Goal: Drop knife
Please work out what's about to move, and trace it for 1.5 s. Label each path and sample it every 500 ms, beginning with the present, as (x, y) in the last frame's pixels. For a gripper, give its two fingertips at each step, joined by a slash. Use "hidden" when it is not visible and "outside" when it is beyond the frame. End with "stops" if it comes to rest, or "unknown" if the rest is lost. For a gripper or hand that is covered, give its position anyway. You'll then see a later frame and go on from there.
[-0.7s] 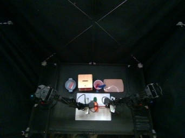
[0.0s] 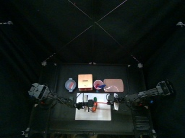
red toy knife: (103, 103) (104, 102) (106, 102) (111, 104)
right gripper: (107, 103)/(107, 104) (109, 101)/(109, 103) (111, 101)/(112, 103) (115, 100)/(117, 104)

